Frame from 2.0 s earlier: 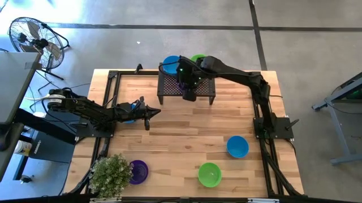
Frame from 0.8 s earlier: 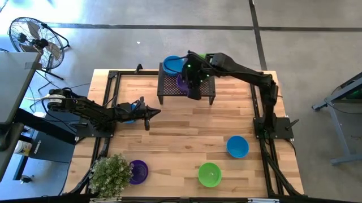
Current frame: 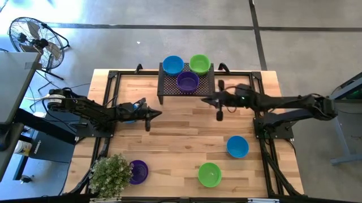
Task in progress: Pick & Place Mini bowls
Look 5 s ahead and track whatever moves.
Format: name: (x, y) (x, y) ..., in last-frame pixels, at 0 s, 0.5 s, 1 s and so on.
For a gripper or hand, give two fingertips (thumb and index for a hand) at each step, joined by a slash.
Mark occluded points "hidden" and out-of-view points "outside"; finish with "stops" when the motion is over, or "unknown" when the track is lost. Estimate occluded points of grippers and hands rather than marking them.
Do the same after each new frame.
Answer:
blue mini bowl: (128, 113) (128, 113) (128, 113) (127, 112) (127, 112) (126, 113) hidden (145, 77) (166, 58) (173, 60) (173, 61)
robot's left gripper: (162, 113)/(162, 113) (168, 119)/(168, 119) (151, 123)/(151, 123) (139, 118)/(142, 120) (134, 114)/(139, 119) (130, 121)/(132, 123) (139, 115)/(139, 115) (151, 83)/(151, 83) (170, 64)/(170, 64) (173, 67)/(173, 67) (174, 69)/(174, 69)
robot's right gripper: (202, 100)/(202, 99) (210, 102)/(210, 101) stops

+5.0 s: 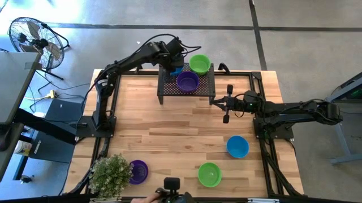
robot's left gripper: (174, 69)/(174, 69) (172, 71)/(172, 71) (172, 69)/(172, 73) (171, 65)/(171, 72) (171, 63)/(171, 71) (170, 66)/(170, 66) (180, 72)/(180, 73) (179, 100)/(179, 100) (174, 121)/(174, 121) (158, 138)/(158, 142) (152, 154)/(151, 160)

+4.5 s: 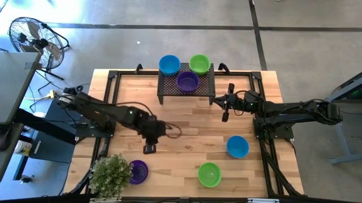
purple mini bowl: (137, 172) (137, 172) (137, 172) (137, 172) (144, 165) (163, 147) (181, 129) (184, 125) stops
robot's left gripper: (158, 138)/(158, 142) (152, 154)/(151, 160) (147, 158)/(145, 164) (145, 160)/(144, 163) (147, 154)/(147, 155) (176, 125)/(176, 125) (179, 118)/(179, 119) (179, 114)/(180, 117) (172, 115)/(172, 115) (159, 109)/(159, 109) (160, 109)/(160, 109)
robot's right gripper: (211, 99)/(211, 99) (210, 100)/(210, 100) (210, 100)/(210, 100) (210, 100)/(210, 100) (210, 100)/(210, 100) (210, 100)/(210, 100) (210, 100)/(210, 100) (211, 99)/(211, 99) (209, 100)/(209, 100) (199, 118)/(199, 116) (195, 132)/(193, 128)

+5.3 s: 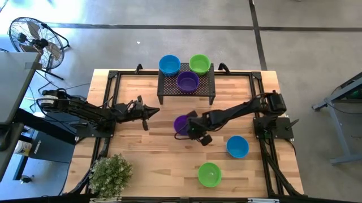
purple mini bowl: (184, 125) (188, 121) (189, 104) (189, 87) (189, 78) (189, 80) stops
blue mini bowl: (238, 147) (238, 147) (238, 147) (238, 147) (238, 147) (238, 147) (238, 147) (238, 147) (238, 147) (238, 147) (222, 141)
robot's right gripper: (193, 133)/(191, 129) (192, 131)/(192, 131) (192, 125)/(192, 125) (189, 93)/(189, 93) (189, 87)/(189, 87) (189, 89)/(189, 88) (191, 89)/(191, 86) (197, 97)/(197, 96) (227, 121)/(227, 121) (236, 136)/(238, 132) (235, 140)/(236, 139)

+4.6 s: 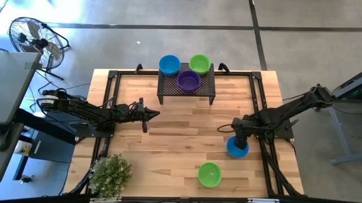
blue mini bowl: (238, 147) (218, 139) (197, 132) (180, 126) (179, 125) (179, 125) (179, 125) (178, 125) (176, 125) (174, 127) (171, 119)
robot's left gripper: (160, 113)/(160, 113) (160, 113)/(160, 113) (160, 113)/(160, 113) (160, 113)/(160, 113) (160, 113)/(160, 113) (163, 117)/(163, 117) (171, 119)/(171, 120) (169, 118)/(172, 121) (168, 118)/(171, 121) (170, 120)/(170, 120) (168, 115)/(168, 115)
robot's right gripper: (235, 139)/(237, 134) (232, 139)/(232, 138) (204, 122)/(205, 122) (186, 119)/(186, 119) (184, 117)/(184, 116) (185, 117)/(185, 117) (198, 112)/(198, 112) (203, 111)/(203, 111) stops

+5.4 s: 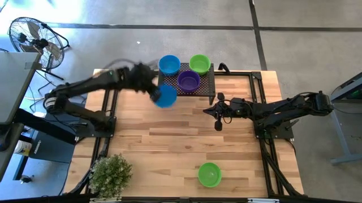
blue mini bowl: (165, 96) (165, 59) (167, 60) (169, 62) (171, 63) stops
human hand: outside outside outside outside (152, 200)/(148, 195) (143, 201)/(142, 196) outside outside outside outside outside
robot's left gripper: (160, 88)/(160, 88) (157, 54)/(157, 54) (164, 55)/(164, 55) (163, 56)/(163, 56) (164, 56)/(165, 57) (160, 55)/(165, 58) (173, 74)/(173, 74) (172, 97)/(172, 97) (172, 104)/(172, 104) (172, 110)/(172, 110) (172, 113)/(172, 113)
robot's right gripper: (203, 111)/(203, 111) (203, 111)/(203, 111) (203, 111)/(203, 111) (203, 111)/(203, 111) (203, 111)/(203, 111) (203, 111)/(203, 111) (203, 111)/(203, 111) (205, 116)/(205, 116) (215, 134)/(215, 132) (213, 158)/(213, 154) (209, 164)/(209, 160)

